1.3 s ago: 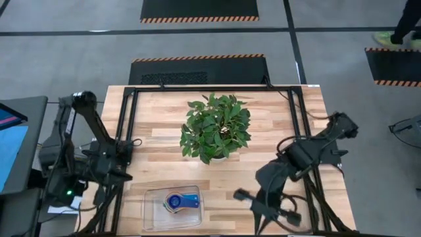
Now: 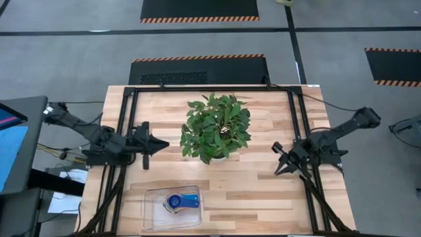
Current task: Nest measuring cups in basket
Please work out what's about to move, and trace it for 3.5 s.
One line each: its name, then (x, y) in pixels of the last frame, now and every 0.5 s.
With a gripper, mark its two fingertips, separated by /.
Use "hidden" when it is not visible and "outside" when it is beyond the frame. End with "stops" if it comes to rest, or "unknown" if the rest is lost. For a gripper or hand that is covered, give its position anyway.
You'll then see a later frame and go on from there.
robot's left gripper: (169, 143)/(169, 144) (167, 143)/(167, 143) (168, 139)/(168, 140) (162, 139)/(162, 139) stops

